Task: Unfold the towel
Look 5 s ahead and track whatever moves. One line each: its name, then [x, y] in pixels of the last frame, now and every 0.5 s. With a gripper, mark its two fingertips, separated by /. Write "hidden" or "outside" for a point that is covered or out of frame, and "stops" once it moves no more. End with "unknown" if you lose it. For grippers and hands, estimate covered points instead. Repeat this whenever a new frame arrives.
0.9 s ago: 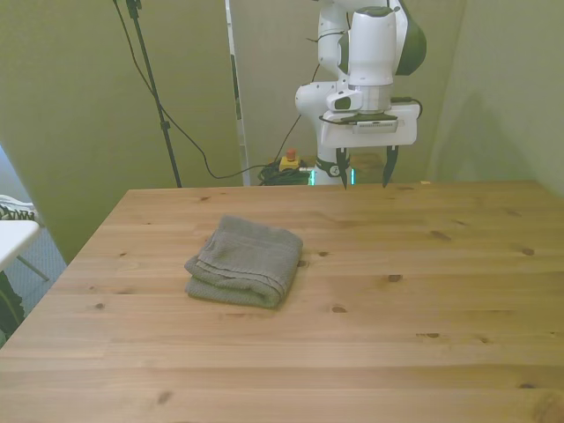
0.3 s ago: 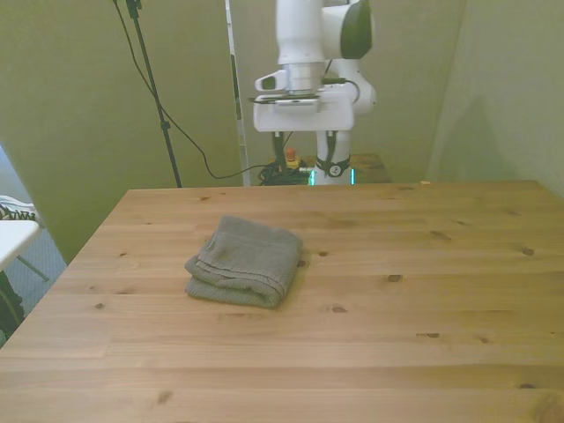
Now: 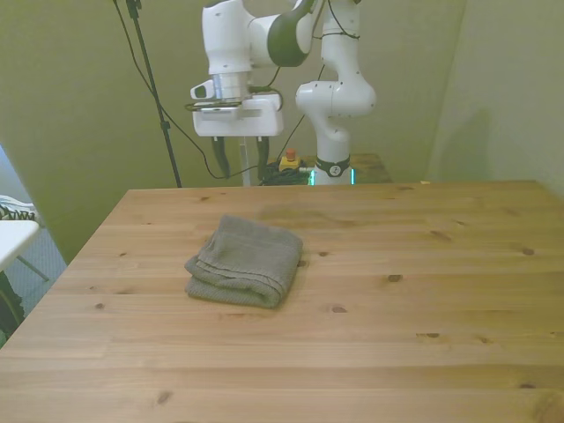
grey towel: [247, 263] [247, 263] [247, 263] [247, 263] [247, 262] [248, 261] [254, 257] [262, 255] [277, 263] [292, 271] [301, 276]
robot gripper: [227, 179]/[262, 181] [211, 205]/[242, 198] [222, 226]/[251, 215] [224, 231]/[257, 225] [226, 232]/[256, 231] [234, 228]/[253, 230] [259, 214]/[269, 216] [292, 207]/[300, 209] [335, 225]/[343, 226] [368, 243]/[376, 245] [370, 249]/[383, 241]

